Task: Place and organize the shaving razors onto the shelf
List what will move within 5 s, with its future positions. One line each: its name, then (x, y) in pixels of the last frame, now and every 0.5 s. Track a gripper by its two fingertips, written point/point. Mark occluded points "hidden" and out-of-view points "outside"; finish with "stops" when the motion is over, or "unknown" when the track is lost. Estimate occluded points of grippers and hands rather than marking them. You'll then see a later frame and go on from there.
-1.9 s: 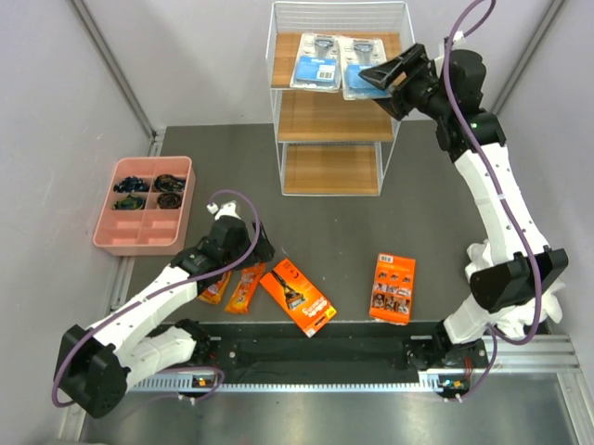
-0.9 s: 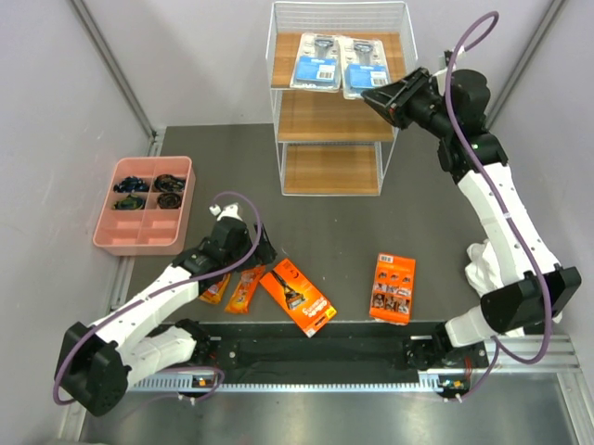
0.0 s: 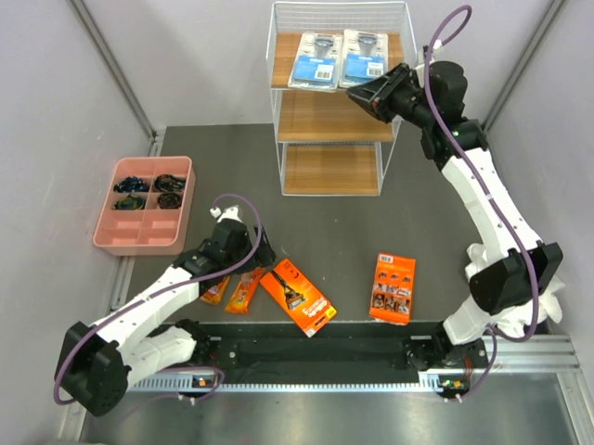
orange razor pouch: (246, 286) (246, 286) (246, 286) (246, 286) (246, 286) (249, 283) (250, 273) (259, 260) (270, 248) (279, 243) (283, 243)
robot's left gripper: (246, 263)/(274, 256) (246, 263)/(274, 256) (245, 262)/(274, 255) (238, 268)/(267, 263) (238, 276)/(265, 271) (251, 275)/(257, 274) (254, 265)/(254, 265) (260, 242)/(260, 242) (272, 236)/(273, 236) (282, 227)/(282, 227) (284, 229)/(284, 229)
robot's right gripper: (346, 92)/(348, 95) (355, 149)/(358, 152) (366, 210)/(389, 222) (367, 219)/(392, 231) (366, 228)/(390, 240) (365, 233)/(389, 245) (365, 233)/(389, 245) (320, 250)/(350, 251) (270, 276)/(302, 270) (280, 263)/(297, 261) (291, 258)/(292, 258)

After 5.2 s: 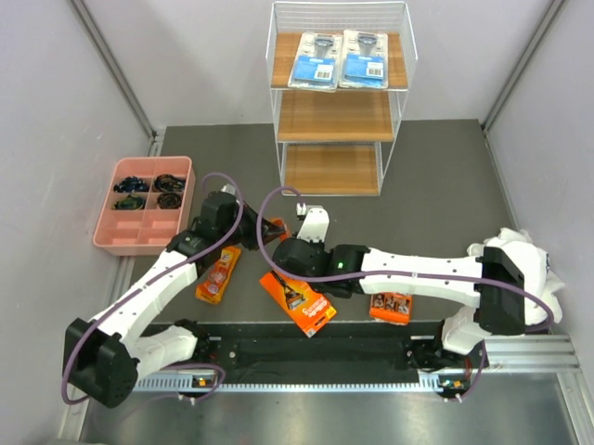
orange razor pouch: (285, 243) (288, 240) (286, 241) (285, 245) (281, 249) (277, 251) (279, 232) (283, 206) (286, 176) (293, 143) (292, 137)
robot's left gripper: (283, 230)/(283, 230) (288, 228)/(288, 227) (284, 229)/(285, 226) (264, 241)/(280, 220) (213, 228)/(241, 212) (201, 239)/(233, 226) (206, 244)/(238, 232) stops
robot's right gripper: (292, 259)/(292, 259) (286, 261)/(294, 260) (291, 260)/(293, 260) (291, 266)/(293, 266) (288, 271)/(290, 271) (285, 272)/(287, 272) (280, 252)/(282, 252) (287, 228)/(288, 228) (289, 201)/(290, 201) (293, 168)/(294, 169) (288, 159)/(289, 160)

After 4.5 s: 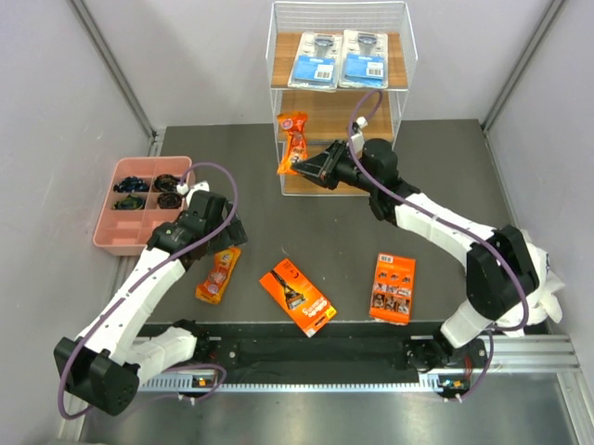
orange razor pouch: (293, 143) (292, 137) (291, 131) (296, 133) (295, 134) (296, 134) (301, 129) (302, 126) (304, 123) (306, 119) (307, 115)
robot's left gripper: (209, 248)/(240, 236) (208, 247)/(240, 236) (211, 247)/(243, 236) (223, 233)/(251, 224) (269, 185)/(269, 185) (289, 165)/(289, 165) (297, 161)/(297, 161) (305, 156)/(305, 156) (306, 153)/(306, 153) (315, 151)/(315, 151) (317, 145)/(317, 145)
robot's right gripper: (293, 168)/(294, 169) (288, 159)/(289, 160) (288, 153)/(289, 155) (288, 150)/(292, 156) (288, 148)/(293, 158) (288, 148)/(294, 158) (290, 146)/(297, 157) (298, 141)/(306, 154) (310, 143)/(319, 158) (316, 155)/(326, 170) (321, 162)/(331, 178)

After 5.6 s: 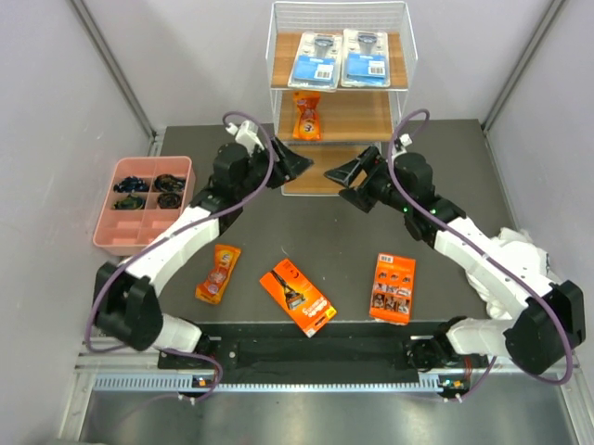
orange razor pouch: (218, 274) (218, 274) (218, 274) (219, 274) (221, 274) (225, 273) (231, 267) (246, 250) (257, 237) (263, 232) (268, 231)
robot's left gripper: (296, 168)/(311, 160) (245, 211)/(274, 205) (208, 256)/(239, 244) (202, 265)/(231, 254) (214, 271)/(237, 265) (228, 267)/(229, 267) (231, 262)/(233, 262) (244, 239)/(246, 238) (257, 231)/(259, 230) (266, 220)/(267, 218) (268, 221)/(269, 219)
robot's right gripper: (326, 174)/(339, 191) (332, 194)/(350, 212) (334, 204)/(352, 222) (335, 209)/(353, 227) (335, 210)/(352, 228) (335, 212)/(352, 230) (335, 212)/(352, 230) (308, 224)/(329, 237) (259, 246)/(282, 253) (254, 248)/(274, 252) (265, 249)/(281, 251)

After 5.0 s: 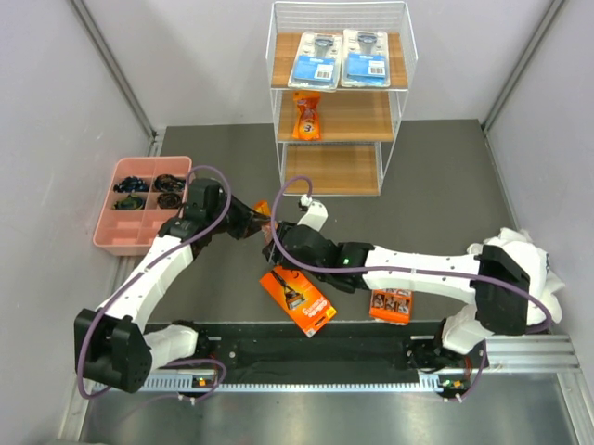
orange razor pouch: (268, 231) (273, 231) (274, 232) (274, 232) (276, 233) (279, 233) (298, 216) (324, 194) (338, 177) (339, 152) (337, 136)
robot's left gripper: (268, 222)/(269, 220) (272, 222)/(273, 220) (271, 223)/(272, 221) (263, 233)/(275, 208) (222, 217)/(247, 198) (189, 230)/(221, 215) (194, 243)/(226, 231) (196, 248)/(228, 236) (198, 250)/(230, 239) stops
robot's right gripper: (265, 250)/(281, 252) (273, 244)/(282, 245) (281, 245)/(282, 245) (281, 245)/(282, 245) (286, 246)/(287, 246) (290, 248)/(290, 248) (304, 229)/(304, 229) (335, 215)/(335, 215) (346, 199)/(346, 200) (346, 169)/(346, 169) (341, 158)/(341, 159)

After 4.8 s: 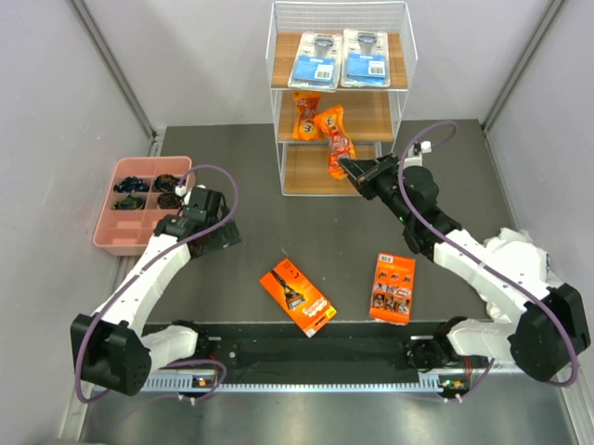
orange razor pouch: (337, 141) (338, 126) (336, 119) (333, 115) stops
robot's left gripper: (201, 252)/(233, 241) (202, 252)/(233, 241) (202, 254)/(233, 243) (203, 255)/(234, 244) (203, 256)/(234, 245) (203, 257)/(234, 246) (203, 257)/(234, 246) (203, 256)/(234, 245) (205, 256)/(236, 245) (210, 258)/(240, 246) (219, 275)/(248, 261)
robot's right gripper: (342, 162)/(342, 163) (343, 145)/(344, 145) (340, 139)/(340, 140) (335, 133)/(335, 134) (334, 125)/(335, 126) (333, 126)/(334, 130) (331, 120)/(335, 135) (330, 122)/(339, 149) (331, 132)/(343, 158) (327, 166)/(346, 186) (324, 225)/(348, 239)

